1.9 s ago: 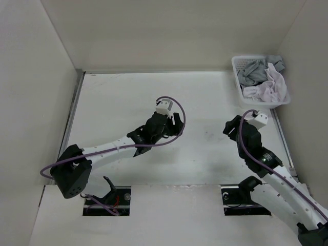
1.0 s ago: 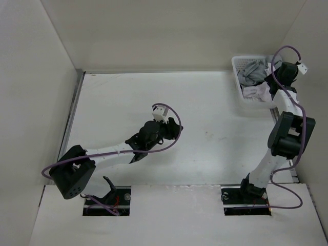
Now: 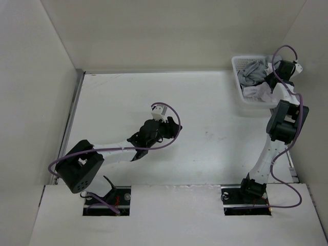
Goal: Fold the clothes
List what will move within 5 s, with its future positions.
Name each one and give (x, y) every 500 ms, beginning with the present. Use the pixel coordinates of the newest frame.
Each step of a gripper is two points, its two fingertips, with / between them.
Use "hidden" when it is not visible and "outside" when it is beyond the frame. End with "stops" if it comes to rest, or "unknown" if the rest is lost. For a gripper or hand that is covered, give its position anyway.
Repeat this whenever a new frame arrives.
white tank top: (270, 87) (269, 88) (256, 79) (225, 91) (188, 119) (188, 119) (186, 121) (174, 133) (157, 142) (157, 124) (159, 109)
robot's left gripper: (174, 125)/(181, 126) (173, 125)/(181, 126) (174, 125)/(181, 127) (153, 113)/(160, 111) (132, 130)/(140, 126) (144, 141)/(150, 139) (148, 135)/(149, 135) (117, 92)/(118, 92) (109, 62)/(111, 61) (132, 65)/(139, 62) (114, 108)/(119, 104)
robot's right gripper: (269, 79)/(272, 82) (265, 90)/(265, 91) (271, 70)/(271, 70) (210, 53)/(210, 53) (190, 121)/(191, 122) (186, 142)/(194, 143) (187, 147)/(187, 147) (199, 127)/(199, 127) (192, 107)/(192, 107) (185, 83)/(189, 85) (187, 123)/(187, 123)

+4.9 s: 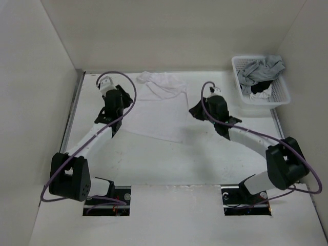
white tank top: (159, 109) (159, 109) (159, 109) (159, 109) (159, 110) (160, 110) (162, 113) (165, 121) (169, 104) (173, 72) (170, 105)
robot's left gripper: (121, 98)/(127, 94) (115, 121)/(119, 118) (117, 127)/(121, 124) (119, 127)/(120, 126) (123, 129)/(124, 128) (123, 128)/(125, 127) (111, 95)/(112, 94) (86, 80)/(87, 79) (121, 75)/(122, 74) (104, 37)/(106, 36) (121, 124)/(122, 123)
robot's right gripper: (190, 110)/(190, 110) (187, 129)/(189, 129) (184, 132)/(188, 132) (186, 136)/(192, 137) (183, 139)/(186, 140) (184, 141)/(184, 141) (212, 108)/(212, 108) (240, 88)/(240, 88) (212, 63)/(212, 63) (238, 34)/(238, 34) (208, 135)/(208, 135)

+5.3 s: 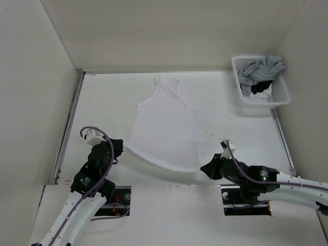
white tank top: (166, 128) (167, 118) (168, 108) (169, 104) (169, 104) (169, 104) (168, 110) (165, 130) (163, 159) (166, 132) (165, 130)
robot's left gripper: (120, 140)/(121, 140) (124, 97)/(125, 96) (130, 80)/(133, 78) (133, 118)/(137, 115) (135, 121)/(138, 118) (136, 121)/(138, 120) (137, 120)/(137, 120) (115, 107)/(116, 107) (119, 124)/(120, 123) (129, 101)/(130, 100) (127, 115)/(128, 114)
robot's right gripper: (201, 167)/(201, 167) (209, 102)/(209, 102) (198, 77)/(200, 79) (200, 112)/(200, 112) (201, 120)/(205, 122) (200, 123)/(203, 125) (199, 123)/(199, 123) (214, 119)/(214, 119) (206, 127)/(206, 127) (200, 98)/(200, 98) (201, 120)/(201, 120)

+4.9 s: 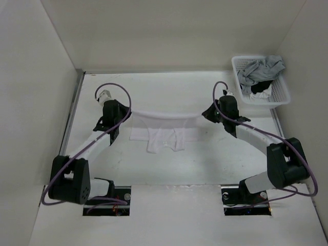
white tank top: (166, 129) (164, 134) (164, 134) (168, 134) (176, 135) (180, 135) stops
robot's left gripper: (128, 109)/(129, 108) (124, 135)/(126, 133) (125, 137)/(127, 135) (140, 130)/(143, 129) (150, 131)/(153, 130) (145, 126)/(148, 125) (153, 129)/(157, 128) (162, 133)/(166, 133) (162, 136)/(166, 136) stops
robot's right gripper: (202, 113)/(202, 113) (198, 138)/(198, 138) (199, 137)/(205, 139) (192, 134)/(192, 134) (208, 121)/(208, 121) (172, 127)/(173, 127) (176, 123)/(176, 123) (170, 122)/(174, 122) (169, 118)/(169, 118) (172, 112)/(177, 113) (171, 119)/(173, 119)

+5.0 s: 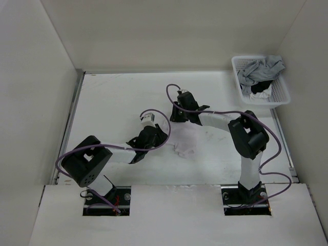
robot's left gripper: (164, 135)/(167, 135) (164, 138)/(166, 137) (164, 138)/(165, 138) (163, 139)/(165, 138) (163, 139)/(165, 139) (163, 140)/(165, 140) (163, 134)/(167, 133) (167, 128)/(169, 127) (162, 128)/(166, 127) (146, 127)/(154, 125) (131, 134)/(140, 131)
robot's right gripper: (171, 119)/(173, 119) (172, 115)/(172, 115) (172, 112)/(174, 113) (164, 123)/(167, 123) (164, 121)/(164, 121) (163, 115)/(163, 115) (175, 116)/(175, 116) (188, 126)/(188, 126) (190, 125)/(190, 126) (202, 113)/(211, 116) (211, 122)/(220, 127)

